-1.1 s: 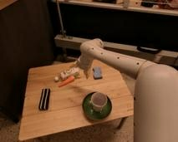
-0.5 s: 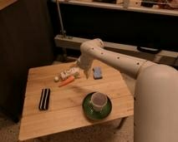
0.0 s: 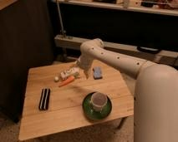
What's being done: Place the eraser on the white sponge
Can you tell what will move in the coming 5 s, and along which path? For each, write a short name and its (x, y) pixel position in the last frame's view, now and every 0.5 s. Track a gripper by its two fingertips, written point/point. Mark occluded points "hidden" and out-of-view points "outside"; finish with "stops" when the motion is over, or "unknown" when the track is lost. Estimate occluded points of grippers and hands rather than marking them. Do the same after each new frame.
black eraser with white stripes: (44, 99) (44, 99) (44, 99) (44, 99) (44, 99) (44, 99) (44, 99) (44, 99) (44, 99) (45, 99) (49, 93)
robot's right gripper: (86, 77)/(71, 68) (86, 77)/(71, 68) (86, 77)/(71, 68) (82, 76)/(66, 67) (66, 76)/(49, 69) (57, 80)/(38, 77) (57, 85)/(38, 85) (53, 91)/(34, 93) (53, 93)/(34, 96) (49, 95)/(38, 97) (47, 90)/(46, 90)

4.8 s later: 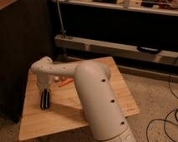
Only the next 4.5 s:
black eraser with white stripes: (45, 99) (55, 86) (69, 76) (83, 72) (94, 71) (99, 70) (95, 66) (94, 65) (95, 69) (95, 71)
robot's right gripper: (46, 94)/(42, 95) (53, 81)/(52, 81) (69, 70)/(68, 69) (88, 68)/(87, 68) (102, 67)/(101, 66) (100, 66)/(99, 65) (97, 62)/(96, 61) (97, 63)/(96, 62) (97, 67)/(96, 66) (101, 71)/(93, 65)

